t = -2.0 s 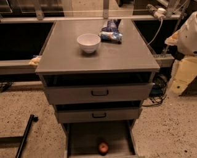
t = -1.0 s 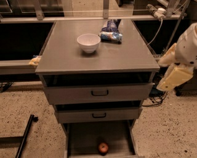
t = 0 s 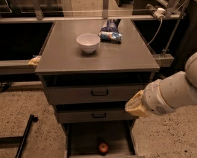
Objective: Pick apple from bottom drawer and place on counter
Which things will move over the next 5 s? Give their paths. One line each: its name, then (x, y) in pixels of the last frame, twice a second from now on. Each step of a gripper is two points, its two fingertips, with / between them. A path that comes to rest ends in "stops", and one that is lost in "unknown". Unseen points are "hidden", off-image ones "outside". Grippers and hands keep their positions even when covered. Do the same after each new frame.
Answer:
robot gripper with yellow fingers: (126, 110)/(126, 107) (126, 115)/(125, 112) (124, 128)/(124, 125) (120, 149)/(120, 146) (116, 156)/(115, 153) (115, 157)/(115, 155) (113, 155)/(112, 152) (109, 151)/(109, 148) (106, 152)/(106, 149) (105, 150)/(105, 147) (104, 148)/(104, 145)

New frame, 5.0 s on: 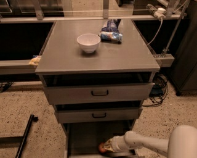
robot gripper with yellow fingers: (104, 148)/(104, 145) (104, 149)/(104, 141) (105, 156)/(105, 133) (105, 156)/(105, 131) (105, 156)/(105, 131) (104, 156)/(105, 130) (104, 155)/(106, 130) (105, 155)/(106, 130) (106, 155)/(107, 131) (105, 155)/(107, 132) (103, 155)/(106, 133)

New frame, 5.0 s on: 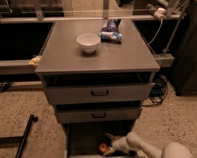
red apple: (103, 148) hidden (102, 146) (108, 144) (113, 143) (117, 140) (119, 136) (117, 125) (119, 117) (118, 114) (117, 106)
robot gripper with yellow fingers: (103, 155)/(106, 133) (101, 154)/(103, 135) (100, 152)/(100, 139) (105, 151)/(106, 137) (111, 150)/(111, 135) (115, 148)/(116, 133) (116, 144)/(117, 129) (114, 133)/(115, 117) (116, 125)/(117, 108) (115, 122)/(116, 106) (114, 115)/(115, 98)

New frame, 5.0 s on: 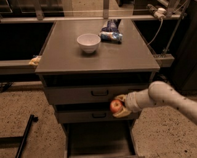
red apple: (117, 106) (119, 89) (118, 78) (117, 67) (118, 63) (118, 58) (120, 55) (119, 54) (119, 54) (120, 54) (121, 54)
robot gripper with yellow fingers: (114, 115)/(115, 98) (116, 99)/(115, 81) (115, 89)/(115, 69) (114, 78)/(114, 58) (115, 73)/(115, 54) (115, 68)/(116, 50) (116, 64)/(118, 47) (114, 63)/(117, 46) (115, 63)/(117, 46) (115, 64)/(118, 44) (115, 65)/(118, 41)

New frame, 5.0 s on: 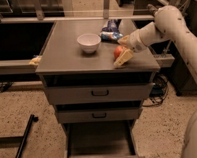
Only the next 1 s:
robot gripper with yellow fingers: (115, 65)/(118, 41) (117, 63)/(123, 35) (120, 61)/(127, 33)

